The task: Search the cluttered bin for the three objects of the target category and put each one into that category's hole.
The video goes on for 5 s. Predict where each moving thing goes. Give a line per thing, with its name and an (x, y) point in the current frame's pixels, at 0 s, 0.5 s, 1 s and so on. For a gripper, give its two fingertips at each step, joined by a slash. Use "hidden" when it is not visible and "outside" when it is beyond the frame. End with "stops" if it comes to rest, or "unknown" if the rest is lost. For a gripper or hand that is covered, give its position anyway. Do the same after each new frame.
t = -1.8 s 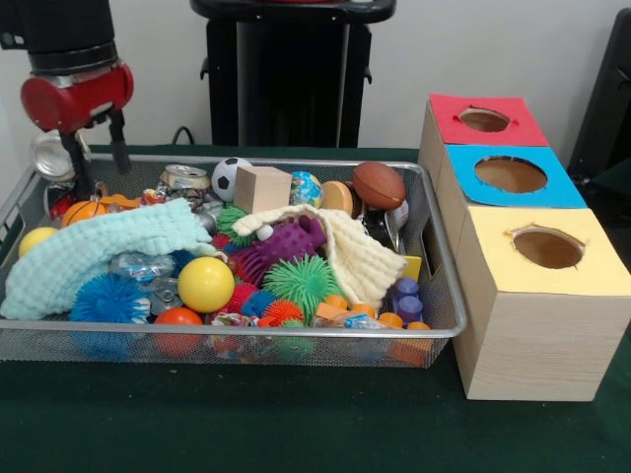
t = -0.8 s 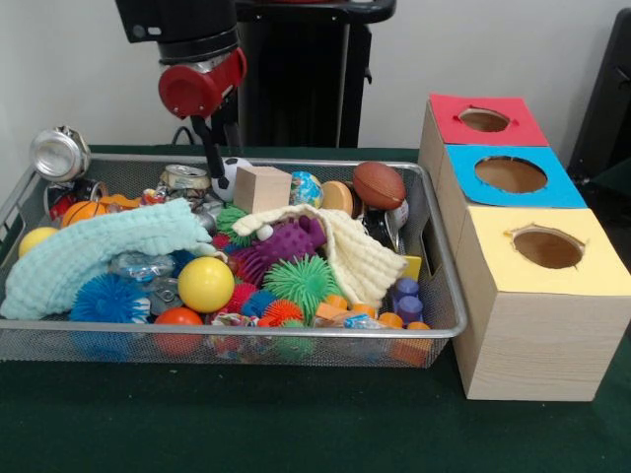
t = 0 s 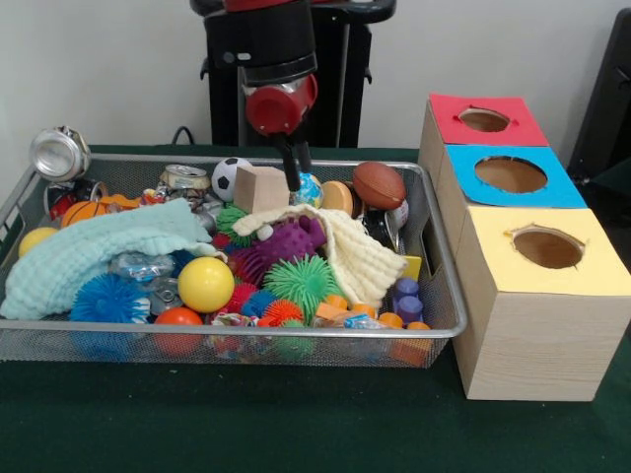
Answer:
cream cloth: (340, 248) (340, 248) (340, 249) (340, 249) (340, 249) (342, 250) (345, 251) (343, 250) (313, 223) (248, 185) (210, 170)
purple spiky toy: (282, 247) (282, 247) (282, 247) (282, 247) (282, 247) (283, 248) (284, 250) (283, 250) (269, 239) (228, 213) (208, 205)
wooden cube: (262, 190) (262, 190) (261, 190) (264, 189) (270, 188) (271, 189) (271, 191) (268, 191) (236, 186) (186, 193) (172, 204)
small soccer ball: (233, 179) (232, 179) (229, 179) (229, 179) (229, 179) (229, 179) (229, 179) (229, 179) (208, 180) (180, 181) hidden
crushed gold can: (184, 187) (183, 187) (181, 187) (180, 187) (180, 187) (180, 187) (179, 187) (179, 187) (158, 185) (132, 183) (128, 183)
green spiky ball: (238, 225) (238, 225) (238, 224) (240, 222) (244, 218) (243, 219) (242, 220) (240, 221) (232, 217) hidden (260, 225)
small globe ball: (304, 191) (303, 193) (301, 196) (302, 200) (303, 204) stops
gripper: (310, 174)/(303, 187) (311, 177)/(304, 192) (309, 183)/(301, 198) (309, 196)/(301, 208) (309, 203)/(300, 214) (318, 214)/(309, 227) (311, 235)/(311, 235) (309, 237)/(309, 237) (272, 207)/(272, 207) (187, 153)/(187, 153) (153, 146)/(153, 146)

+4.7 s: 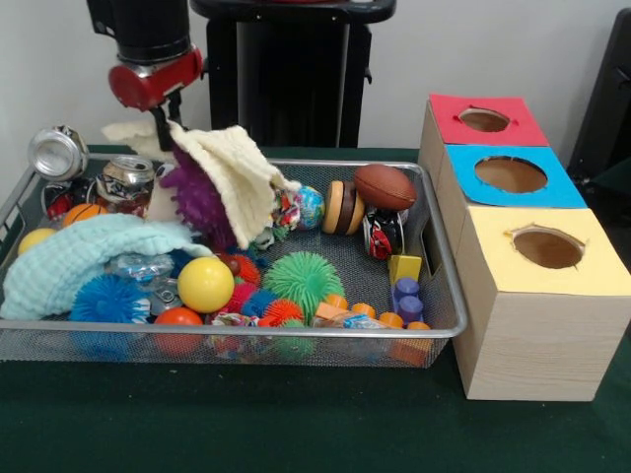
cream cloth: (217, 174) (206, 166) (198, 162) (195, 160) (206, 168) (218, 177) (224, 184) (230, 189) (269, 202) (338, 207) (353, 210)
purple spiky toy: (204, 200) (211, 209) (210, 209) (210, 209) (214, 211) (216, 215) (217, 218) (219, 222) (245, 234) (275, 239) (281, 239)
green spiky ball: hidden (260, 225) (260, 224) (260, 224) (261, 224) (260, 224) hidden hidden hidden (250, 213) (250, 213)
gripper: (176, 149)/(176, 149) (154, 147)/(154, 147) (150, 147)/(150, 147) (143, 144)/(143, 144) (154, 149)/(154, 149) (172, 157)/(172, 157) (176, 162)/(176, 162) (180, 168)/(180, 168) (230, 177)/(230, 177) (327, 178)/(327, 178) (355, 173)/(355, 173)

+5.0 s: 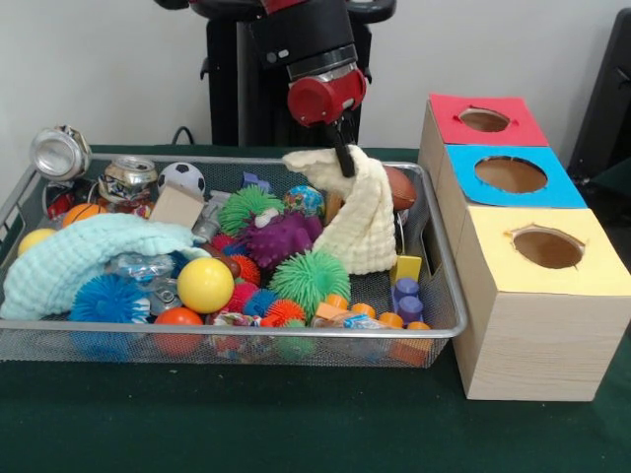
cream cloth: (354, 210) (355, 217) (351, 220) stops
gripper: (355, 173)/(355, 173) (361, 167)/(350, 178) (350, 159)/(340, 170) (296, 124)/(283, 136) (273, 125)/(257, 136) (260, 128)/(243, 140) (247, 136)/(229, 146) (246, 136)/(227, 147) (241, 137)/(222, 147) (232, 137)/(212, 148) (238, 146)/(218, 157)

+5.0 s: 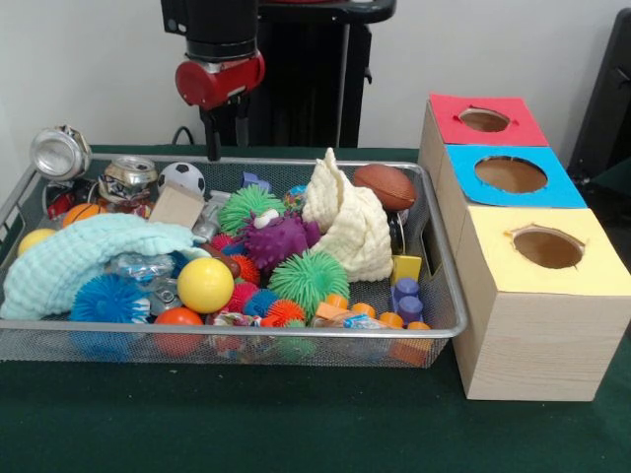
cream cloth: (348, 222) (348, 222) (348, 222) (348, 222) (348, 222) (348, 222) (351, 225) (356, 232) (349, 233) (341, 231) (339, 234)
brown toy football: (385, 186) (385, 186) (385, 186) (385, 186) (385, 186) (385, 186) (387, 186) (392, 188) (376, 190) (362, 192) (363, 194)
small globe ball: (304, 206) (304, 206) (304, 206) (304, 206) (304, 206) (304, 206) (303, 206) (300, 205) (290, 204) (278, 202) (273, 199)
gripper: (238, 147)/(219, 158) (245, 156)/(224, 169) (275, 146)/(255, 161) (310, 135)/(294, 151) (330, 143)/(312, 158) (336, 150)/(316, 163) (365, 165)/(348, 179) (377, 191)/(362, 204) (360, 199)/(345, 209) (339, 204)/(325, 210) (323, 220)/(323, 220)

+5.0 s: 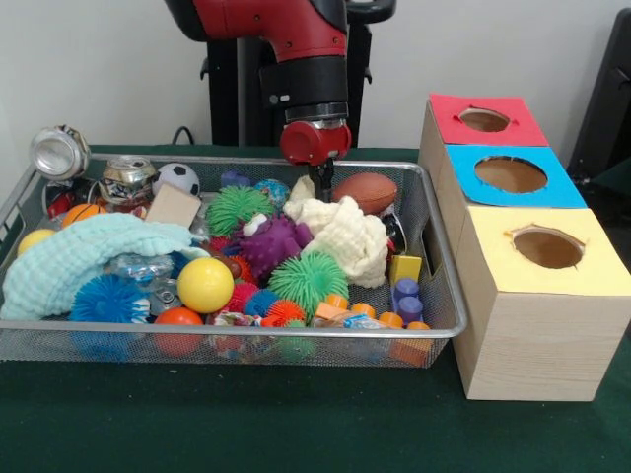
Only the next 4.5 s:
cream cloth: (340, 234) (327, 236) (306, 226) (291, 219) (277, 216) (237, 198) (189, 193) (166, 195) (164, 197) (171, 205)
purple spiky toy: (270, 243) (263, 247) (259, 248) (257, 249) (256, 250) (263, 250) (267, 250) stops
brown toy football: (364, 193) (359, 199) (358, 199) (357, 200) stops
green spiky ball: (240, 212) (239, 212) (228, 213) (221, 215) (221, 215) (225, 218) (247, 215) (256, 214) stops
gripper: (327, 217)/(327, 217) (297, 226)/(297, 226) (255, 219)/(255, 219) (236, 215)/(236, 215) (223, 219)/(223, 219) (158, 209)/(158, 209) (107, 196)/(107, 196) (88, 194)/(88, 194) (85, 193)/(85, 193) (108, 198)/(108, 198)

